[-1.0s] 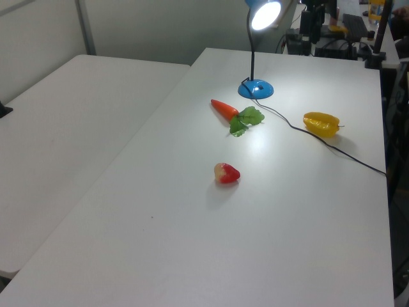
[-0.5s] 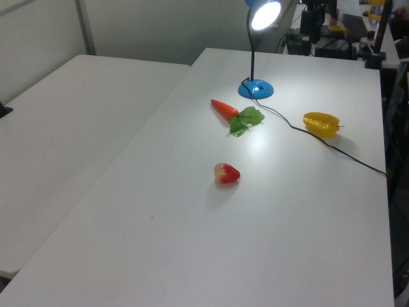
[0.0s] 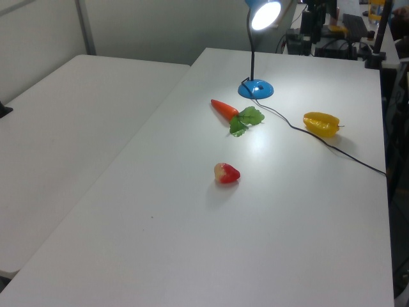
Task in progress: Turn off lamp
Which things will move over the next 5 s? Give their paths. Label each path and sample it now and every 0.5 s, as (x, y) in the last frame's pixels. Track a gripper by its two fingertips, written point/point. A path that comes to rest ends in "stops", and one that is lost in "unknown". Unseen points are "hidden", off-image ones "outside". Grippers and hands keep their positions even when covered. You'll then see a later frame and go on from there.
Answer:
gripper: (316, 41)/(308, 48) (312, 49)/(310, 50) (293, 49)/(293, 49) (282, 68)/(282, 68) (276, 75)/(275, 75) (270, 78)/(269, 78) (264, 83)/(264, 83) (263, 85)/(263, 85) (263, 87)/(263, 87) (263, 88)/(263, 88) (263, 93)/(263, 93)

